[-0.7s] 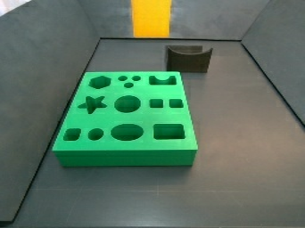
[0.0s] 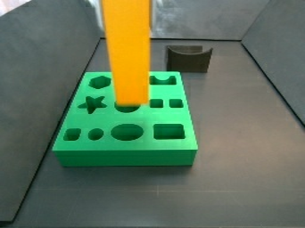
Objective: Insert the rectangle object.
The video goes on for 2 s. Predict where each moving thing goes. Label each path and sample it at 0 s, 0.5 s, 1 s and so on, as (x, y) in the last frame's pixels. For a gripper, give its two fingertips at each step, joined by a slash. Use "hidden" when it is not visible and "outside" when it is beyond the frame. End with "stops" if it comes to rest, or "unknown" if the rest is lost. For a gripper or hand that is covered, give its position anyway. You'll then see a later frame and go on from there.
orange rectangular block: (128, 48) (154, 69) (177, 72) (182, 79) (177, 95)
robot gripper: (104, 36)/(152, 36) (131, 60)/(180, 61) (155, 62)/(203, 63) (160, 70)/(207, 71) (155, 85)/(201, 87)

